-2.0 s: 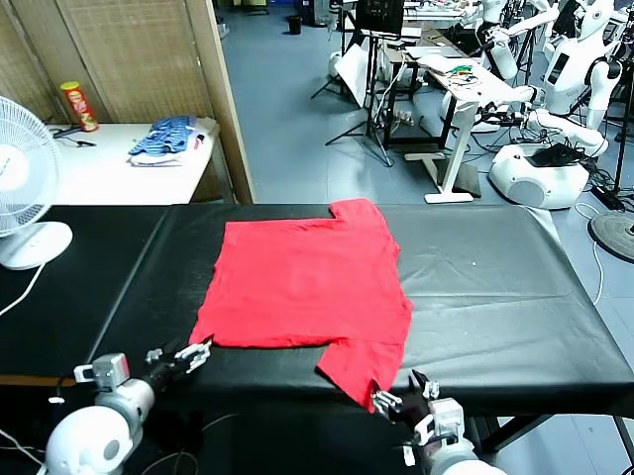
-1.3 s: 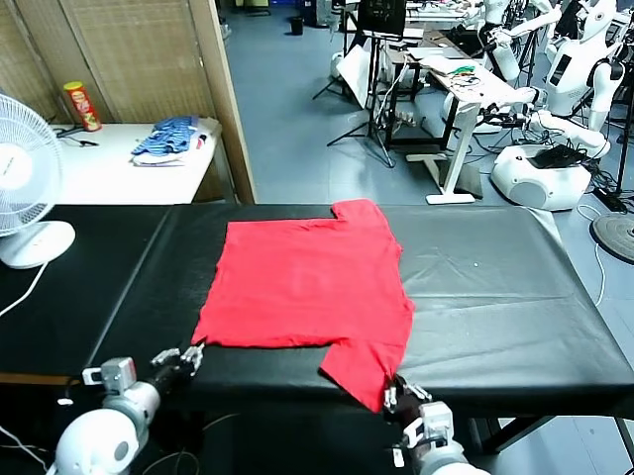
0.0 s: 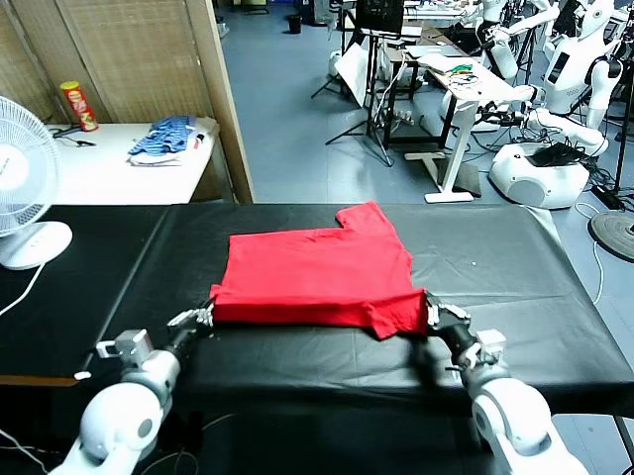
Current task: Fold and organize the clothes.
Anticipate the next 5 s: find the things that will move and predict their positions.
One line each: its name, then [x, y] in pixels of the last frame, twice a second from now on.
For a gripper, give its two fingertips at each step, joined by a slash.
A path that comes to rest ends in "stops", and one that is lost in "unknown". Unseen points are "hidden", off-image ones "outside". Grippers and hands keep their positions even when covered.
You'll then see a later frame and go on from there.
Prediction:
red T-shirt: [321, 275] [320, 273] [320, 273] [320, 274] [323, 287] [326, 303] stops
robot's left gripper: [215, 295]/[218, 295] [214, 286]/[226, 285] [208, 307]/[241, 304] [220, 311]/[234, 310] [219, 334]/[222, 334] [208, 359]/[224, 359] [196, 330]/[235, 330] [206, 266]/[239, 263] [218, 261]/[248, 256] [227, 264]/[245, 261] [239, 259]/[241, 258]
robot's right gripper: [413, 283]/[410, 283] [416, 284]/[392, 291] [424, 315]/[391, 324] [411, 320]/[404, 322] [428, 347]/[425, 348] [445, 367]/[418, 374] [455, 307]/[415, 316] [424, 239]/[391, 244] [401, 235]/[371, 239] [393, 239]/[372, 240] [384, 235]/[381, 236]

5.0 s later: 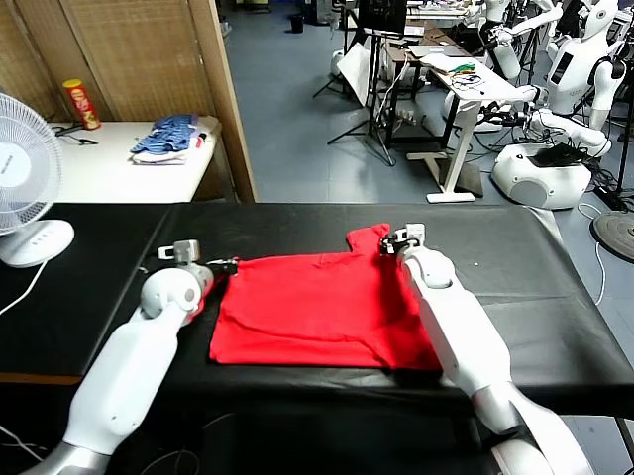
red T-shirt: [327, 307] [325, 305] [323, 324] [325, 327] [326, 330] [326, 330] [325, 328] [325, 328] [325, 328] [311, 326] [263, 319]
robot's left gripper: [239, 259]/[241, 258] [226, 257]/[229, 257] [219, 286]/[222, 286] [219, 318]/[228, 318] [205, 304]/[241, 304] [221, 309]/[244, 306] [227, 296]/[230, 296] [202, 297]/[236, 293] [211, 319]/[244, 313] [230, 315]/[234, 315] [155, 293]/[159, 293]
robot's right gripper: [384, 235]/[381, 236] [396, 241]/[394, 241] [413, 298]/[410, 299] [420, 310]/[405, 314] [446, 277]/[411, 281] [421, 291]/[399, 292] [410, 292]/[404, 292] [435, 287]/[400, 289] [435, 279]/[399, 283] stops

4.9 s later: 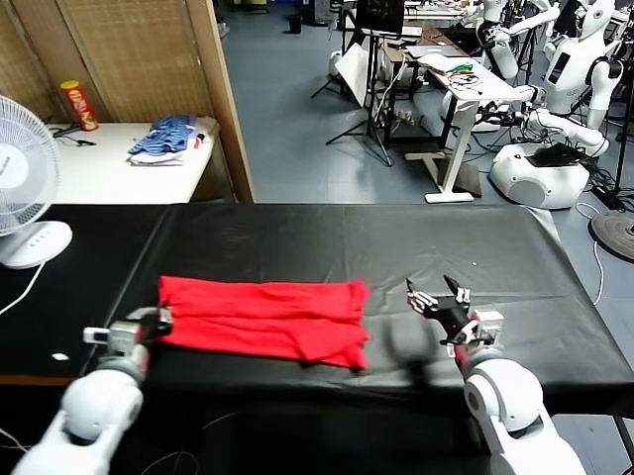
red T-shirt: [262, 320] [266, 317] [277, 318] [288, 319] [296, 320] [296, 320] [297, 320] [297, 319] [297, 319] [297, 319] [269, 315]
robot's left gripper: [170, 298]/[175, 299] [214, 293]/[218, 293] [309, 298]/[312, 298] [326, 306]/[331, 306] [314, 287]/[350, 286] [235, 283]/[273, 284] [227, 292]/[265, 292] [228, 292]/[265, 291] [241, 304]/[270, 294] [249, 313]/[267, 302] [244, 310]/[248, 309]
robot's right gripper: [440, 277]/[402, 280] [444, 284]/[406, 286] [452, 288]/[413, 290] [445, 286]/[407, 289] [417, 281]/[381, 289] [330, 292]/[300, 315] [335, 288]/[305, 310] [374, 269]/[339, 281] [394, 275]/[357, 285] [394, 274]/[357, 284] [411, 279]/[372, 289]

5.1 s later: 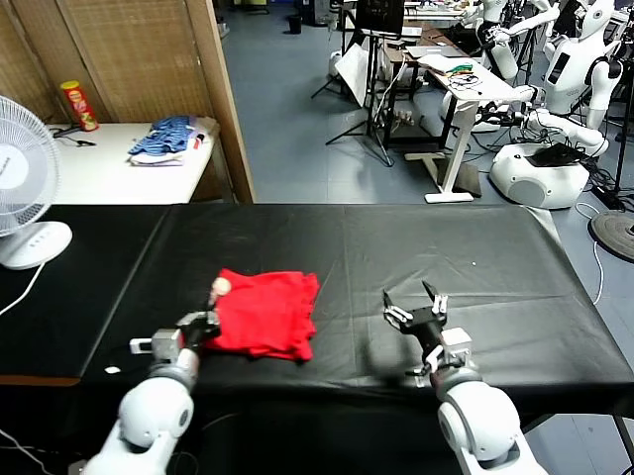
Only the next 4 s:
red T-shirt: [262, 314] [175, 297] [189, 301] [229, 311] [268, 320] [286, 317] [293, 314] stops
robot's left gripper: [229, 306]/[232, 306] [131, 275]/[136, 276] [187, 275]/[191, 276] [309, 299]/[322, 302] [295, 293]/[331, 303] [266, 298]/[303, 305] [245, 309]/[282, 314] [215, 337]/[255, 341] [188, 389]/[231, 391]
robot's right gripper: [416, 282]/[377, 291] [423, 290]/[384, 298] [425, 296]/[386, 304] [411, 309]/[373, 320] [363, 324]/[329, 332] [332, 316]/[325, 317] [374, 288]/[352, 301] [433, 329]/[391, 341] [461, 404]/[413, 409]

